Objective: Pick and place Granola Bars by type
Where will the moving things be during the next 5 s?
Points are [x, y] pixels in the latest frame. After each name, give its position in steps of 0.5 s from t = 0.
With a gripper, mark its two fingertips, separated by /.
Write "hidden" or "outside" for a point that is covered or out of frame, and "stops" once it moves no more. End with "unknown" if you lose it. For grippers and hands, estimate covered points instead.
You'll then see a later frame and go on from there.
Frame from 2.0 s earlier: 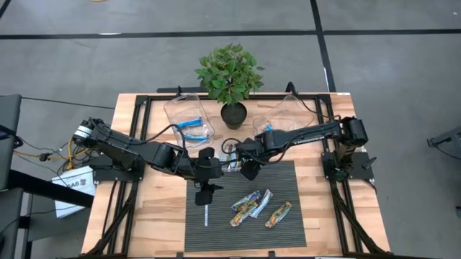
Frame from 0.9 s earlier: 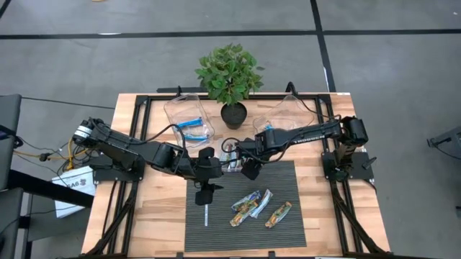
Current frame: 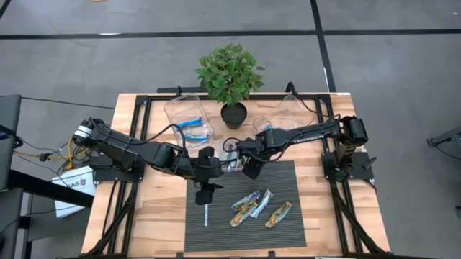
robot's left gripper: [224, 174]/[223, 187] [204, 158]/[204, 171] [185, 154]/[185, 164] [180, 149]/[180, 158] [180, 149]/[180, 158] [180, 150]/[180, 159] [180, 150]/[180, 159] [180, 148]/[180, 157] [180, 148]/[180, 157] [179, 146]/[181, 154] [179, 145]/[181, 152]
robot's right gripper: [256, 164]/[259, 160] [255, 163]/[258, 160] [254, 160]/[257, 157] [256, 160]/[260, 157] [251, 163]/[253, 160] [239, 152]/[242, 150] [233, 162]/[235, 159] [250, 171]/[250, 167] [273, 179]/[272, 175] [280, 179]/[279, 176] [276, 177]/[275, 174]

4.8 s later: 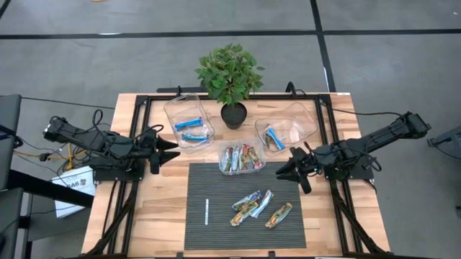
robot's left gripper: [179, 145]/[181, 153] [179, 145]/[180, 154] [175, 153]/[174, 162] [175, 156]/[172, 166] [177, 159]/[173, 170] [176, 173]/[170, 183] stops
robot's right gripper: [277, 177]/[276, 174] [280, 181]/[278, 177] [281, 182]/[279, 179] [281, 182]/[279, 178] [281, 181]/[279, 178] [281, 181]/[279, 178] [280, 181]/[279, 178] [282, 189]/[281, 187] [290, 201]/[289, 198] [293, 197]/[291, 193] [291, 205]/[288, 201]

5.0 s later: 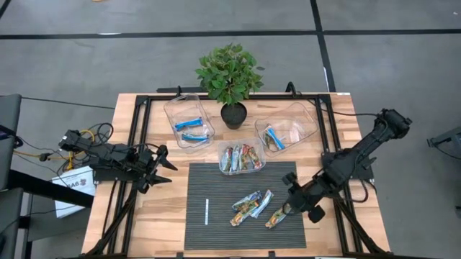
orange and green granola bar: [279, 214] [279, 214] [278, 214] [277, 215] [273, 213] [264, 200] [264, 174] [258, 142] [265, 111] [275, 106] [283, 117]
robot's right gripper: [291, 205]/[288, 201] [287, 214]/[280, 205] [285, 218]/[279, 210] [281, 215]/[279, 212] [277, 214]/[277, 214] [267, 201]/[266, 200] [266, 179]/[266, 179] [258, 142]/[258, 141] [266, 113]/[266, 113] [276, 110]/[277, 110] [288, 122]/[289, 122]

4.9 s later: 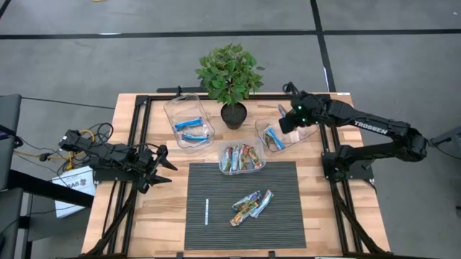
orange and green granola bar: [284, 115] [282, 123] [280, 130] [279, 134] stops
robot's right gripper: [288, 120]/[288, 120] [287, 128]/[287, 128] [282, 135]/[283, 135] [280, 137]/[283, 136] [278, 133]/[282, 131] [271, 126]/[274, 124] [273, 134]/[275, 131] [277, 167]/[275, 161] [290, 199]/[285, 193] [277, 198]/[273, 191] [272, 204]/[266, 196]

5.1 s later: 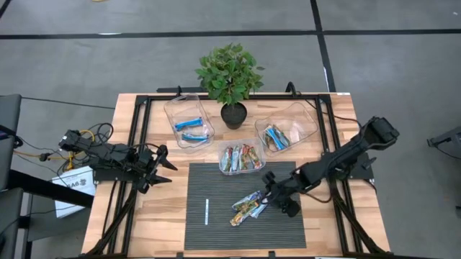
white and blue granola bar: [263, 204] [263, 204] [262, 204] [260, 204] [254, 188] [251, 163] [249, 136] [262, 128] [275, 120] [285, 116] [288, 119]
robot's right gripper: [271, 204]/[266, 197] [268, 206]/[263, 200] [266, 205]/[263, 201] [266, 203]/[264, 201] [259, 192]/[258, 189] [255, 168]/[254, 165] [252, 144]/[252, 142] [262, 125]/[263, 124] [276, 123]/[277, 122] [287, 124]/[289, 123] [290, 127]/[291, 126]

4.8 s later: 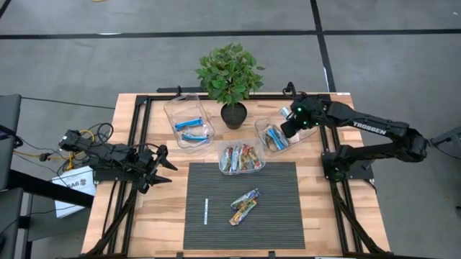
white and blue granola bar: [288, 117] [288, 122] [287, 128] stops
robot's right gripper: [289, 124]/[291, 123] [289, 131]/[291, 130] [288, 133]/[290, 131] [285, 133]/[290, 130] [272, 125]/[276, 123] [262, 130]/[263, 128] [259, 172]/[258, 168] [259, 195]/[255, 187] [259, 202]/[253, 193] [260, 213]/[254, 207] [254, 217]/[248, 211]

